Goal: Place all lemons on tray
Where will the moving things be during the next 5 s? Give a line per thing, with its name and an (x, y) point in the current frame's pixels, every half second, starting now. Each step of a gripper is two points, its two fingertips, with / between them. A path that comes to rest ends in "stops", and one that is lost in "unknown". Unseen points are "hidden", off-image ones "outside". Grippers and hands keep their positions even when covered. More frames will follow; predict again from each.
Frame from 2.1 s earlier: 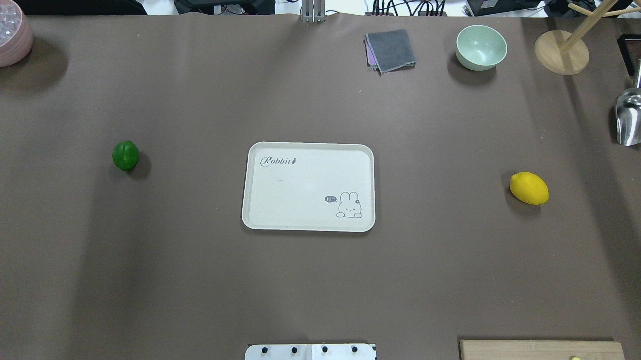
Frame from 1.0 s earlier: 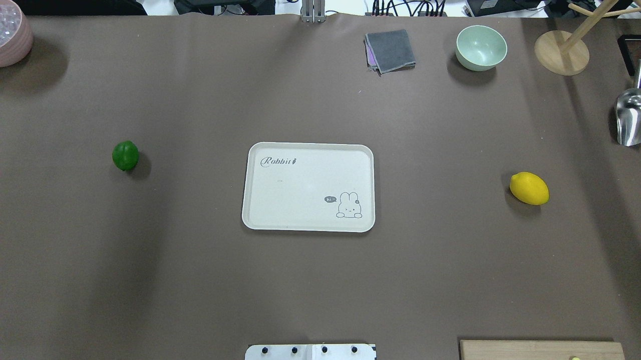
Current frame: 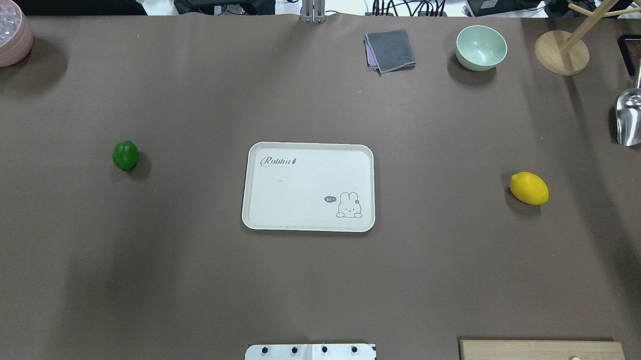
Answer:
green lemon: (125, 156) (125, 156) (125, 156) (125, 156) (125, 156) (122, 154) (114, 148) (105, 142) (94, 134) (90, 121) (113, 113)
yellow lemon: (529, 188) (529, 188) (529, 188) (529, 188) (529, 188) (529, 188) (531, 187) (532, 185) (532, 180) (525, 168) (488, 160)
robot's left gripper: outside outside/(33, 150) (56, 156)/(96, 141) (89, 161)/(127, 151) (101, 159)/(136, 154) (103, 159)/(135, 155) (113, 159)/(129, 158) (102, 151)/(119, 149) (73, 137)/(91, 135) (67, 125)/(87, 123) (92, 108)/(113, 105)
robot's right gripper: outside outside (598, 163)/(634, 155) (555, 172)/(588, 158) (522, 188)/(550, 167) (521, 192)/(545, 167) (524, 190)/(546, 165) (523, 190)/(544, 166) (524, 191)/(540, 175) (518, 175)/(535, 161) (469, 158)/(485, 143)

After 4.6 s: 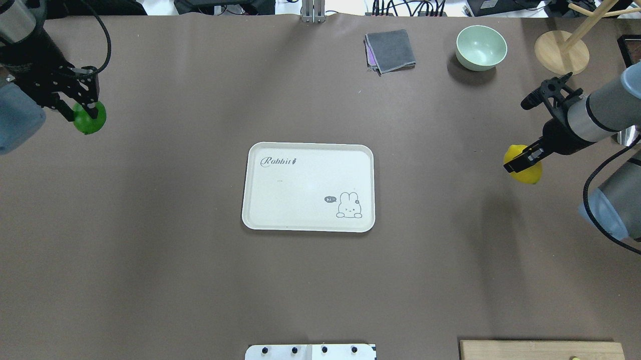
green lemon: (89, 117) (123, 111) (155, 109) (177, 113) (197, 121) (222, 130) (241, 136) (262, 147) (283, 165) (299, 186) (302, 197)
yellow lemon: (523, 164) (473, 158) (419, 153) (376, 157) (361, 166) (354, 171) (353, 175) stops
robot's left gripper: (73, 119)/(94, 116) (105, 108)/(126, 105) (147, 112)/(167, 107) (163, 116)/(183, 111) (188, 123)/(206, 118) (215, 135)/(233, 130) (231, 141)/(248, 135) (254, 150)/(270, 144) (276, 170)/(291, 163) (294, 190)/(309, 183) (292, 197)/(316, 185)
robot's right gripper: (509, 168)/(526, 154) (453, 159)/(468, 142) (405, 160)/(418, 140) (361, 164)/(375, 142) (348, 176)/(361, 154) (349, 179)/(363, 158) (348, 176)/(368, 148) (369, 151)/(391, 126) (428, 134)/(455, 115) (481, 144)/(515, 128) (544, 156)/(582, 147)

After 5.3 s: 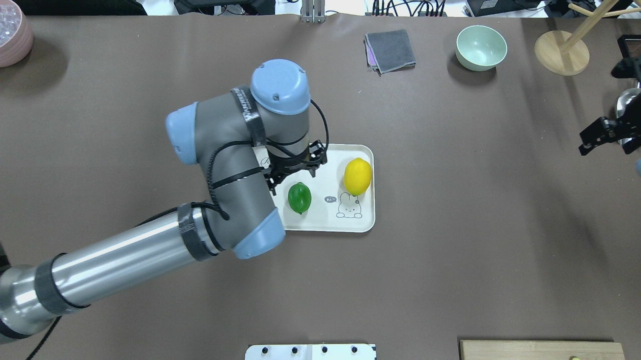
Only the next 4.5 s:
robot's left gripper: (275, 192)/(310, 176) (184, 159)/(225, 150) (62, 106)/(108, 101) outside outside outside outside stops
robot's right gripper: (584, 152)/(625, 149) (628, 147)/outside outside outside outside outside outside outside stops

